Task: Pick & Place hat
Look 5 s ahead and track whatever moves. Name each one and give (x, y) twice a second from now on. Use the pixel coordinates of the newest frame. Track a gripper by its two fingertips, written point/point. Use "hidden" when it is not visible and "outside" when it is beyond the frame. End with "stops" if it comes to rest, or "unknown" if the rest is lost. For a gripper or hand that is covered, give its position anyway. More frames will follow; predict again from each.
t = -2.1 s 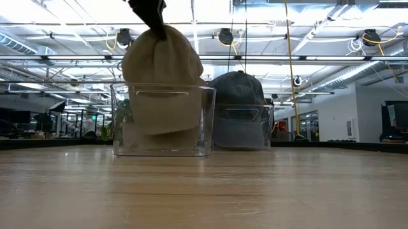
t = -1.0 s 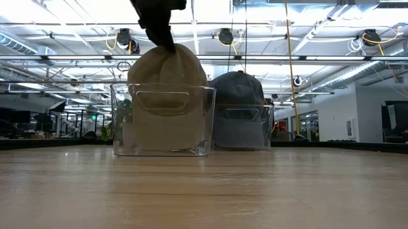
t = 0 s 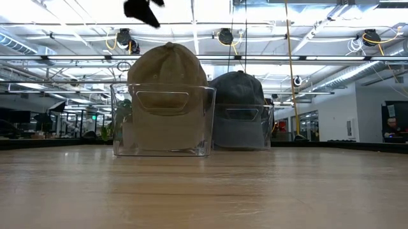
tan baseball cap: hidden hidden hidden hidden hidden hidden hidden hidden (9, 65) (19, 47) (75, 25)
robot's left gripper: (160, 32)/(165, 14) outside outside outside outside outside outside outside outside outside outside

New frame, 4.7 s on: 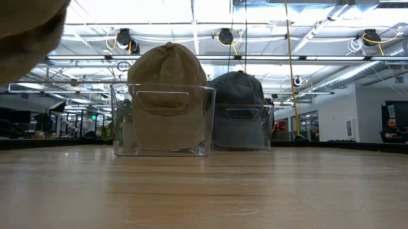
tan baseball cap: (25, 34) (107, 19) (159, 8) (167, 3) (198, 1) (223, 2) (236, 1) hidden hidden hidden hidden

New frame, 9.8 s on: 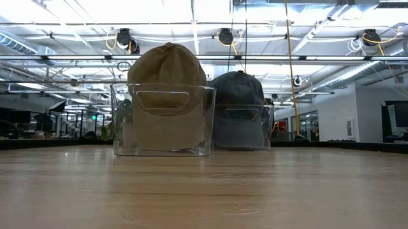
tan baseball cap: hidden hidden hidden hidden hidden (151, 7) (166, 25) (168, 51) (170, 76) (169, 89) (166, 96)
robot's left gripper: outside outside outside outside outside outside outside (175, 4)/(175, 4) (181, 20)/(181, 20) (175, 53)/(175, 53) (175, 26)/(175, 22)

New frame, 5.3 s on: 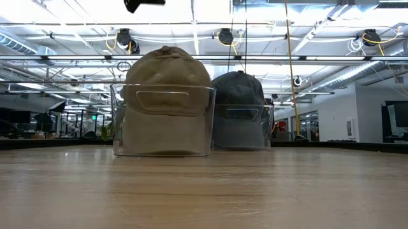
robot's left gripper: (166, 9)/(165, 1) outside outside outside (105, 17)/(97, 4) (104, 38)/(96, 27) (104, 35)/(96, 25) (104, 30)/(96, 20) (97, 20)/(88, 9) stops
robot's right gripper: outside outside outside outside outside/(283, 15) (298, 13)/(287, 31) (310, 18)/(298, 34) (315, 28)/(304, 42) (311, 45)/(306, 56) (311, 61)/(309, 70) (312, 61)/(312, 69)

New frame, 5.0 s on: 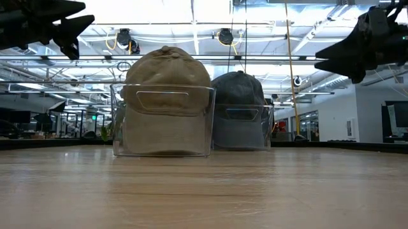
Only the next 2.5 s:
robot's right gripper: (312, 61)/(312, 69) (312, 68)/(311, 75) (311, 76)/(311, 82) (309, 58)/(308, 68) stops

